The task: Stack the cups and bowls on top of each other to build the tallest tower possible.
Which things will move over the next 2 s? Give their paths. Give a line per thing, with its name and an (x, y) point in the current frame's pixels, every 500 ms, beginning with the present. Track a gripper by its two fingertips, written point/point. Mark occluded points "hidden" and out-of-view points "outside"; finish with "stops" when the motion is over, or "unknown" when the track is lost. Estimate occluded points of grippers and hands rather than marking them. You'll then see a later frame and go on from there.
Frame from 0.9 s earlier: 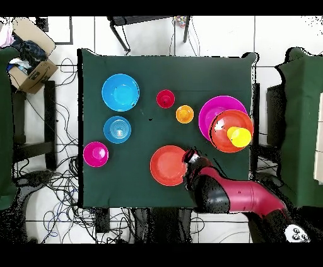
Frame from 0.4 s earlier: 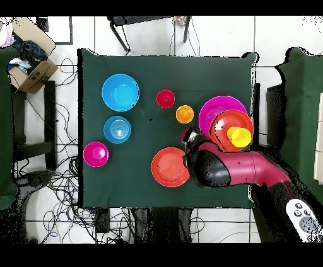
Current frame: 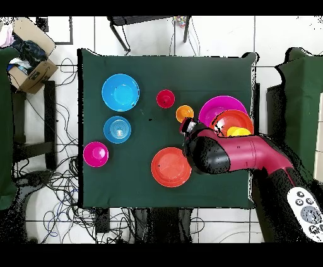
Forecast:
gripper: (191, 117)/(201, 121) (182, 111)/(192, 114) (173, 111)/(182, 115) (171, 116)/(181, 118) (172, 124)/(182, 125)

